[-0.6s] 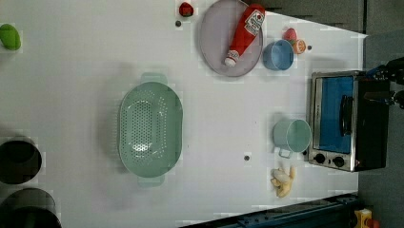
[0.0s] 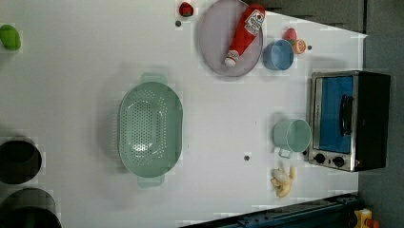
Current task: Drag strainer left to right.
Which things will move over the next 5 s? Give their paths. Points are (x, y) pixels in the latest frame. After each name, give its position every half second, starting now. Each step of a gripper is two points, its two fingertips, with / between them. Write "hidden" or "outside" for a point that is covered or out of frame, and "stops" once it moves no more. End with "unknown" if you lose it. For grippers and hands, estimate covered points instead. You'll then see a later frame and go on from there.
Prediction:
green oval strainer: (151, 129) (151, 129) (151, 129) (151, 129) (154, 127) (164, 121) (173, 115) (191, 117) (215, 115) (237, 109) (256, 112)
black robot gripper: outside outside (192, 140)/(211, 171) (175, 128)/(186, 160) (171, 128)/(179, 161) (177, 122)/(186, 155) (183, 116)/(192, 150) (198, 119)/(206, 152) (222, 116)/(230, 147) (243, 111)/(250, 140) (259, 113)/(266, 142)

